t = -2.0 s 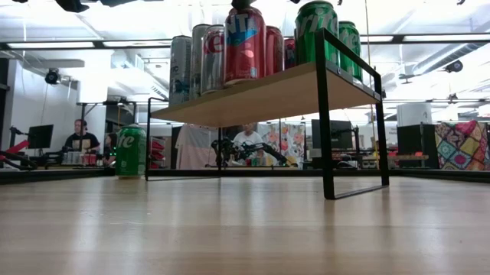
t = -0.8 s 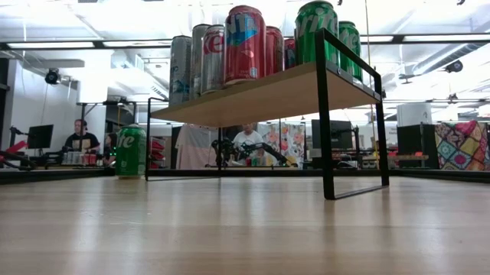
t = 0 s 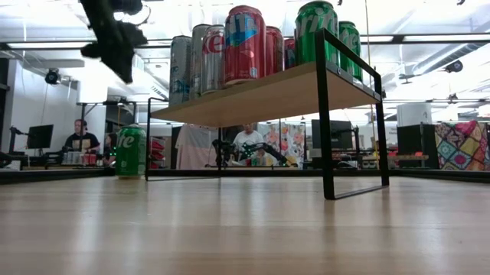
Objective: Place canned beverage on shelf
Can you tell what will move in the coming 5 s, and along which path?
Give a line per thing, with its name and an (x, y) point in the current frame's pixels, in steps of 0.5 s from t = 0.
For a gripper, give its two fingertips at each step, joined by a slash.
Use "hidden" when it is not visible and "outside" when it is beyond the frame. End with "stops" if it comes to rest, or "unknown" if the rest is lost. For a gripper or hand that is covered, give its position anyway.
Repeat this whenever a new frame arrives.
robot's left gripper: (128, 83)/(130, 82) (127, 114)/(129, 114) (126, 117)/(137, 117) (126, 122)/(142, 121) (126, 129)/(142, 129) (128, 134)/(142, 134) (126, 131)/(139, 131) (124, 123)/(130, 125) (131, 123)/(129, 124) (131, 122)/(128, 124) (132, 126)/(128, 126)

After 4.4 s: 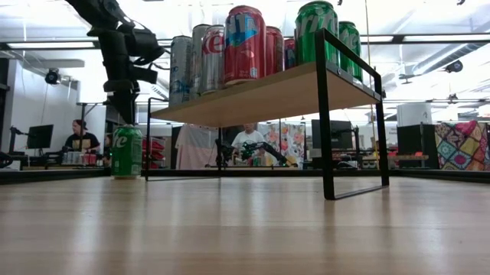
green Sprite can: (126, 152) (126, 152) (126, 152) (126, 152) (126, 152) (125, 149) (119, 124) (119, 59) hidden hidden hidden
robot's left gripper: (132, 121)/(129, 124) (133, 125)/(130, 125) (130, 120)/(125, 121) (135, 124)/(132, 126) (133, 126)/(130, 130) (129, 138)/(127, 142) (119, 111)/(120, 116) (116, 46)/(125, 43) outside outside outside

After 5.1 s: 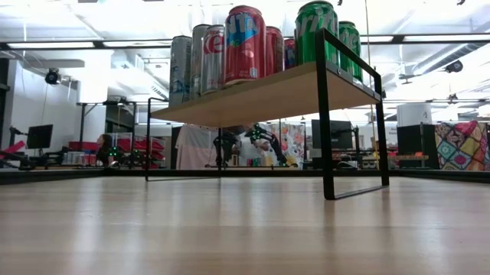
green Sprite can: hidden hidden hidden (116, 97) (153, 111) (160, 122) stops
robot's left gripper: outside outside outside (154, 57)/(118, 32) (180, 71)/(164, 57) (186, 70)/(166, 58) (205, 7)/outside outside outside outside outside

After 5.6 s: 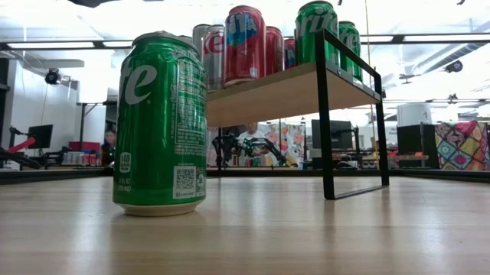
green Sprite can: (161, 125) (161, 125) (161, 125) (161, 125) (161, 125) (161, 125) (161, 125) (161, 125) (161, 125) (162, 92) (185, 26)
robot's left gripper: outside outside outside (138, 1)/outside (138, 1)/outside outside outside outside outside outside outside
robot's right gripper: outside outside outside outside outside outside/(170, 5) (141, 15)/(188, 46) (142, 27)/(188, 59) (137, 59)/(185, 83) (143, 55)/(178, 76) outside

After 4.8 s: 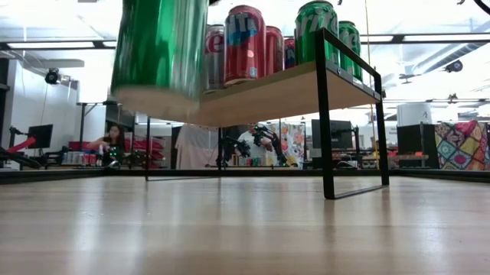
green Sprite can: (162, 41) (220, 2) (265, 4) (283, 5) (285, 11) (288, 18) (288, 23) stops
robot's left gripper: outside outside outside outside outside outside outside (262, 15)/(273, 9) (265, 23)/(277, 19) stops
robot's right gripper: outside/(182, 7) outside outside outside outside outside outside outside stops

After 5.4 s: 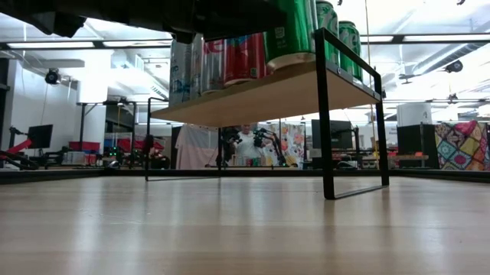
robot's left gripper: (265, 21)/(277, 17) (265, 21)/(277, 16) (265, 23)/(277, 19) (254, 5)/outside outside outside outside outside outside outside outside
robot's right gripper: outside outside outside outside outside outside outside outside outside outside (223, 28)/(223, 28)

